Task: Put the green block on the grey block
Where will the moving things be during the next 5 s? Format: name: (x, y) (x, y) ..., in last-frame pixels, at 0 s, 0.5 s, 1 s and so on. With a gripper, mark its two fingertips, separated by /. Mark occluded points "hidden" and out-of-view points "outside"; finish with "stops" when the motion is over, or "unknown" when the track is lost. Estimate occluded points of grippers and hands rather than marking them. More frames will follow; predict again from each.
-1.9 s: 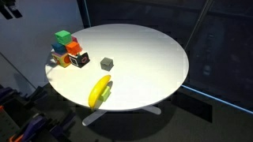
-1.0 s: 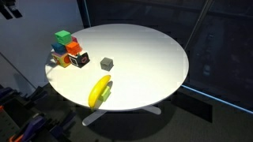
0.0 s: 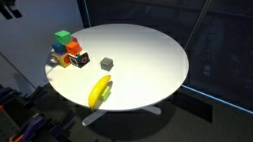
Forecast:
green block: (63, 37) (63, 37) (63, 37) (63, 37) (63, 37) (63, 37) (63, 37) (63, 37) (63, 37) (64, 37) (66, 31)
gripper: (19, 17)/(11, 19) (19, 17)/(11, 19) (19, 18)/(11, 19) (23, 18)/(15, 18) (32, 20)/(24, 16) (44, 26)/(35, 20) (56, 28)/(45, 23) (65, 30)/(54, 26) (69, 35)/(58, 31) (68, 38)/(62, 35) (69, 31)/(63, 29)

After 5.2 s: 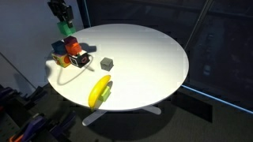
green block: (66, 28) (74, 30) (81, 40) (91, 47) (94, 51) (96, 51) (97, 52) (100, 53) (103, 54) (105, 55) (105, 56)
gripper: (71, 28)/(65, 25) (78, 30)/(75, 27) (82, 42)/(82, 38) (92, 49)/(93, 44) (95, 53)/(99, 48) (96, 53)/(99, 47) (96, 54)/(99, 49) (99, 55)/(103, 50) (102, 56)/(107, 51) (103, 57)/(107, 53) (104, 57)/(109, 52)

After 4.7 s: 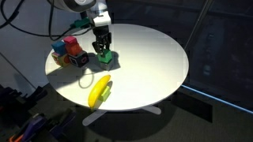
gripper: (103, 57)/(108, 53) (104, 57)/(109, 52) (105, 58)/(109, 53) (104, 59)/(109, 54) (102, 59)/(110, 52) (103, 55)/(110, 47) (101, 51)/(104, 42) (96, 51)/(93, 42) (93, 49)/(86, 41) (89, 43)/(80, 35) (77, 35)/(70, 25)

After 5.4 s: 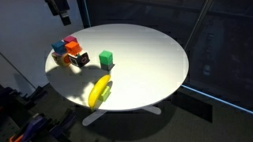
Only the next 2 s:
gripper: (67, 25)/(57, 16) (48, 18)/(34, 10) (21, 7)/(6, 0) outside outside

